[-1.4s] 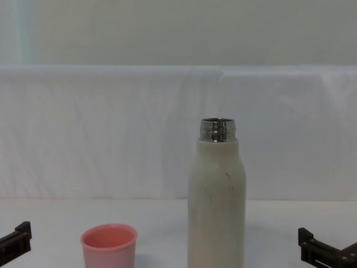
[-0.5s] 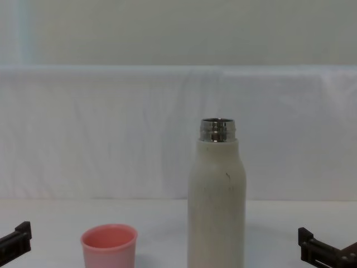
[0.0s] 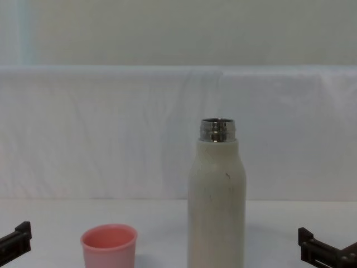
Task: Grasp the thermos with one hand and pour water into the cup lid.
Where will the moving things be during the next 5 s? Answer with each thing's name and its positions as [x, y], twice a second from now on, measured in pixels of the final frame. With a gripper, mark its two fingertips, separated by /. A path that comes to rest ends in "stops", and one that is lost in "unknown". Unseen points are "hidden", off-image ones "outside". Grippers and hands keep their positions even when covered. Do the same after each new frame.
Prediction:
robot's right gripper: [301, 228]/outside [304, 208]/outside [292, 208]/[342, 198] [247, 228]/[295, 215] [227, 228]/[274, 215] [216, 223]/[263, 211] [205, 218]/[251, 207] [197, 217]/[243, 206] [195, 216]/[241, 206] [190, 215]/[236, 205] [187, 212]/[233, 203]

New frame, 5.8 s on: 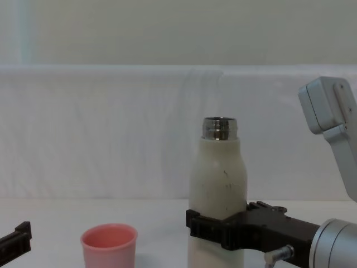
white thermos bottle: [218, 212] [218, 211] [225, 204] [228, 193] [224, 182] [217, 182] [211, 189] [208, 195] [205, 198] [202, 201] [198, 204]
robot's right gripper: [188, 212]/[231, 204] [188, 212]/[231, 204] [195, 205]/[239, 195] [202, 196]/[246, 177] [200, 191]/[240, 160] [192, 196]/[225, 156] [194, 204]/[220, 158] [197, 214]/[217, 165] [197, 221]/[213, 172] [193, 224]/[206, 174] [190, 227]/[200, 176]

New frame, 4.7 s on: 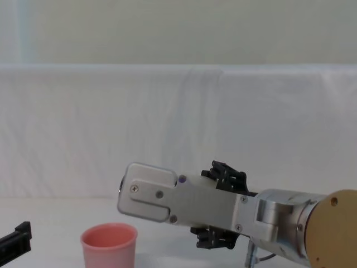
white thermos bottle: [201, 203] [197, 205] [196, 206] [196, 205] [194, 203] [195, 202] [194, 200] stops
robot's right gripper: [192, 225]/[204, 175] [189, 227]/[199, 176] [192, 228]/[199, 177] [192, 226]/[198, 176] [190, 223]/[194, 173] [191, 222]/[194, 172] [190, 221]/[192, 170] stops

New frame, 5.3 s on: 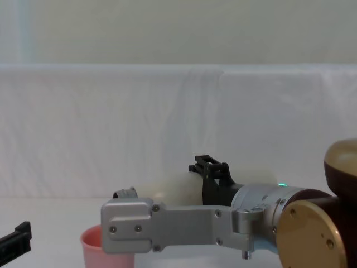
white thermos bottle: [195, 198] [195, 198] [200, 194] [211, 182] [240, 171] [260, 164] [249, 167] [224, 180] [216, 193] [216, 201] [215, 205]
robot's right gripper: [192, 219]/[191, 169] [192, 219]/[191, 169] [192, 218]/[193, 168] [194, 204]/[202, 153] [218, 183]/[243, 135] [240, 175]/[279, 140] [221, 169]/[265, 152] [191, 180]/[234, 170] [188, 188]/[229, 181] [187, 197]/[228, 189] [187, 200]/[227, 192]

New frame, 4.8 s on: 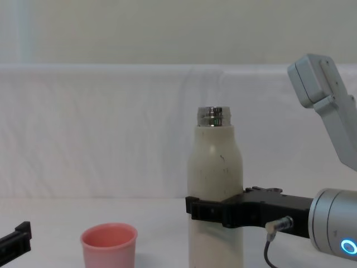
white thermos bottle: [215, 204] [214, 208] [214, 210] [215, 212] [217, 212] [218, 212] [218, 211] [218, 211] [221, 212] stops
robot's right gripper: [188, 199]/[228, 191] [186, 203]/[227, 195] [186, 206]/[227, 198] [187, 209]/[228, 200] [187, 208]/[228, 200] [186, 208]/[229, 199] [186, 208]/[229, 199] [190, 212]/[234, 203] [213, 214]/[257, 204] [254, 223]/[300, 209] [287, 235]/[333, 223]

